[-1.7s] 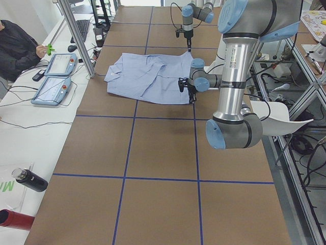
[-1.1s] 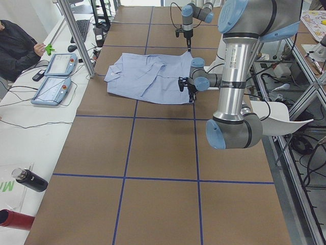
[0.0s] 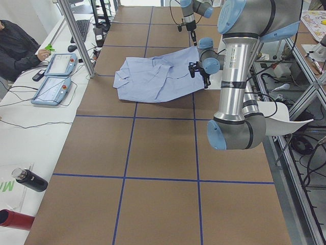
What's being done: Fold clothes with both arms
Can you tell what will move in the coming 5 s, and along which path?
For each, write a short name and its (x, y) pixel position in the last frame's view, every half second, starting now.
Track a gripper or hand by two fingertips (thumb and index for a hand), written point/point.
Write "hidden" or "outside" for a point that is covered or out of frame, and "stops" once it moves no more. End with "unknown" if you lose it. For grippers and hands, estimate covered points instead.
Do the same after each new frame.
light blue shirt: (160, 78) (158, 78) (155, 79) (153, 80) (150, 79) (146, 79) (145, 78) (144, 78) (143, 77) stops
human hand on the left: (47, 51)/(50, 53) (46, 49)/(49, 52) (44, 48)/(47, 51) (43, 47)/(46, 49) (42, 47)/(45, 49) (45, 50)/(48, 53) (45, 50)/(48, 53) (44, 50)/(48, 53) (44, 50)/(47, 52) stops
robot's left gripper: (206, 88)/(206, 88) (203, 88)/(203, 87) (184, 84)/(184, 83) (171, 87)/(171, 87) (164, 87)/(164, 87) (153, 87)/(153, 86) (141, 89)/(141, 89) (136, 92)/(136, 92) (133, 91)/(133, 91) (128, 94)/(128, 94) (127, 97)/(127, 97)
robot's right gripper: (196, 46)/(196, 46) (189, 43)/(189, 43) (179, 44)/(179, 44) (172, 42)/(172, 42) (162, 40)/(162, 40) (155, 39)/(155, 39) (149, 37)/(149, 37) (140, 41)/(140, 41) (136, 44)/(136, 44) (134, 42)/(134, 42) (132, 43)/(132, 43)

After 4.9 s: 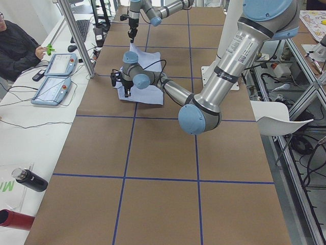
light blue shirt: (141, 78) (141, 78) (141, 78) (141, 79) (141, 80) (141, 80) (141, 80) (141, 80) (141, 80) (144, 78) (149, 73)
human hand on the left: (43, 48)/(46, 50) (45, 48)/(48, 50) (45, 49)/(48, 50) (41, 51)/(45, 53) (37, 53)/(41, 55) (34, 55)/(38, 58) (31, 56)/(36, 59) (33, 53)/(37, 55) (36, 49)/(39, 51) stops
robot's left gripper: (127, 97)/(127, 97) (126, 96)/(126, 96) (126, 95)/(126, 94) (126, 97)/(125, 91) (123, 99)/(122, 88) (123, 98)/(121, 87) (123, 96)/(122, 85) (124, 95)/(122, 84) (124, 94)/(123, 83) (125, 94)/(123, 83) (126, 91)/(124, 80)
robot's right gripper: (132, 43)/(132, 43) (131, 44)/(131, 44) (131, 44)/(131, 44) (130, 45)/(132, 44) (129, 45)/(134, 42) (141, 48)/(144, 45) (155, 52)/(158, 48) (160, 57)/(162, 52) (160, 57)/(162, 55) (162, 56)/(162, 56) (169, 48)/(169, 48)

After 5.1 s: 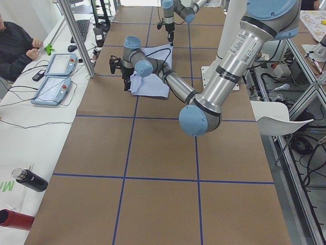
light blue shirt: (150, 72) (167, 64) (175, 61) (177, 61) stops
robot's left gripper: (126, 91)/(124, 80) (127, 89)/(125, 78) (131, 87)/(129, 76) (142, 84)/(141, 73) (167, 79)/(164, 69) (177, 80)/(174, 71) (177, 86)/(173, 77) (177, 88)/(173, 80) (178, 89)/(174, 81) (176, 86)/(175, 84) (176, 83)/(176, 82)
robot's right gripper: (172, 46)/(172, 46) (192, 39)/(192, 39) (207, 40)/(207, 40) (196, 41)/(199, 37) (173, 35)/(176, 32) (165, 34)/(168, 32) (163, 34)/(165, 32) stops

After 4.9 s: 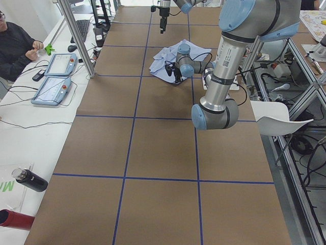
light blue shirt: (178, 61) (173, 64) (167, 68) (162, 69) (158, 71) (157, 71) (155, 71) (153, 71) (151, 72) stops
robot's left gripper: (176, 83)/(176, 83) (168, 82)/(167, 82) (147, 83)/(147, 83) (133, 82)/(133, 81) (126, 80)/(125, 80) (124, 81)/(124, 80) (123, 79)/(123, 78) (121, 77)/(121, 77) (116, 76)/(116, 72) (121, 79)/(122, 67) (136, 78)/(135, 67)
robot's right gripper: (162, 34)/(164, 32) (162, 34)/(164, 32) (161, 35)/(163, 32) (161, 35)/(163, 33) (161, 35)/(163, 33) (160, 36)/(162, 33) (160, 36)/(162, 33) (160, 36)/(162, 33) (159, 37)/(161, 34) (156, 43)/(158, 40) (157, 54)/(156, 49)

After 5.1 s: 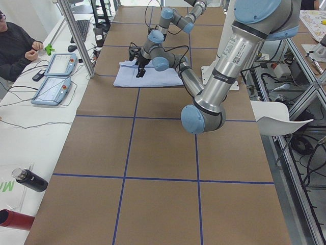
robot's left gripper: (137, 77)/(136, 66) (140, 79)/(139, 68) (141, 79)/(140, 68) (141, 79)/(140, 68) (141, 78)/(140, 67) (141, 78)/(140, 67) (142, 77)/(141, 65) (142, 74)/(141, 62) (143, 73)/(141, 61) stops
robot's right gripper: (157, 56)/(156, 51) (157, 66)/(155, 59) (158, 68)/(156, 61) (160, 69)/(157, 61) (158, 67)/(156, 60) (156, 64)/(153, 57) (154, 59)/(151, 52) (159, 53)/(156, 46) (160, 52)/(156, 46) (154, 57)/(151, 50) (151, 58)/(148, 51)

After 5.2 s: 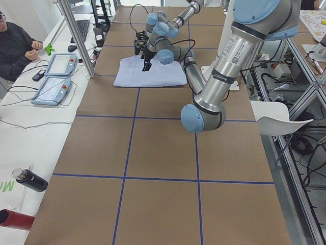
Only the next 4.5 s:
robot's left gripper: (143, 71)/(142, 60) (144, 70)/(143, 59) (158, 71)/(155, 59) (175, 75)/(171, 64) (183, 84)/(179, 74) (186, 86)/(182, 77) (186, 85)/(183, 78) (185, 82)/(184, 79) stops
robot's right gripper: (148, 56)/(145, 49) (147, 53)/(144, 47) (152, 50)/(151, 45) (158, 45)/(157, 41) (159, 44)/(159, 41) (160, 45)/(160, 41) (159, 45)/(160, 41) (160, 44)/(160, 41) (163, 47)/(164, 44) (171, 54)/(174, 50)

